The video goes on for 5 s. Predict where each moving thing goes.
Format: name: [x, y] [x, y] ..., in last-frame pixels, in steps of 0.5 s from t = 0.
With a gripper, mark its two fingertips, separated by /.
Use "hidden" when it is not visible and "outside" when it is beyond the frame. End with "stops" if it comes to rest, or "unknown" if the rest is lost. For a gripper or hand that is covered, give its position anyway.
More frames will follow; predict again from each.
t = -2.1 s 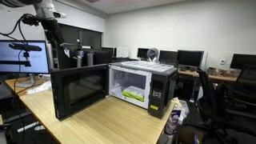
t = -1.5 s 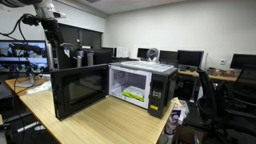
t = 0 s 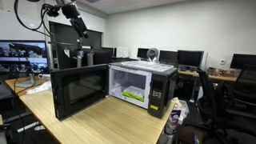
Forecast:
gripper: [87, 38]/[82, 37] [93, 37]/[89, 37] [98, 41]/[96, 41] [101, 50]/[100, 50] [101, 62]/[101, 61] [100, 73]/[100, 71] [102, 79]/[102, 77] [110, 77]/[110, 74] [112, 80]/[113, 77] [112, 82]/[112, 80] [112, 83]/[113, 80]

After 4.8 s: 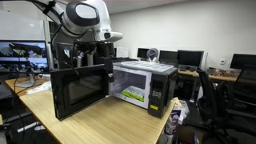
gripper: [112, 82]/[113, 80] [116, 86]/[115, 83] [125, 92]/[122, 87] [124, 93]/[118, 88] [125, 90]/[117, 85] [125, 90]/[118, 85] [127, 92]/[119, 87] [131, 93]/[123, 88] [134, 94]/[126, 89] [133, 94]/[125, 89] [130, 98]/[124, 90]

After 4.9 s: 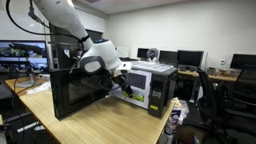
gripper: [131, 97]/[124, 90] [127, 95]/[123, 87] [126, 95]/[122, 86] [128, 96]/[124, 87] [131, 94]/[126, 86] [131, 94]/[126, 86] [130, 93]/[125, 86] [130, 94]/[126, 87] [132, 96]/[127, 88] [136, 97]/[130, 90] [136, 96]/[130, 89]

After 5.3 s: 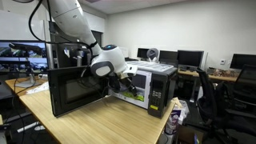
green and silver food packet: [134, 93] [133, 93] [128, 95] [124, 96] [122, 98] [117, 106] [114, 113] stops
gripper: [135, 95]/[131, 91] [130, 92]/[130, 92] [121, 95]/[121, 95] [119, 94]/[119, 94] [118, 93]/[118, 93] [117, 85]/[116, 85] [116, 76]/[115, 76] [118, 78]/[113, 76] [119, 82]/[112, 78] [119, 83]/[112, 79] [120, 90]/[112, 85]

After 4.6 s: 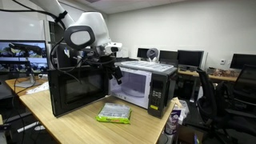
gripper: [120, 84]/[112, 79] [121, 91]/[113, 87] [124, 98]/[115, 93] [126, 104]/[118, 99] [128, 106]/[119, 101] [129, 111]/[120, 106] [128, 112]/[120, 108] [126, 110]/[123, 108] [125, 108]/[125, 108] [126, 98]/[126, 97] [128, 97]/[123, 95]

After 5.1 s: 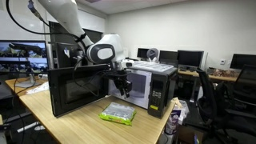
gripper: [128, 97]/[123, 95] [128, 98]/[119, 94] [127, 95]/[116, 92] [126, 93]/[115, 90] [125, 94]/[114, 91] [123, 94]/[111, 91] [123, 92]/[111, 89] [118, 100]/[106, 98] [111, 107]/[97, 105] [108, 114]/[93, 111] [110, 118]/[95, 115]

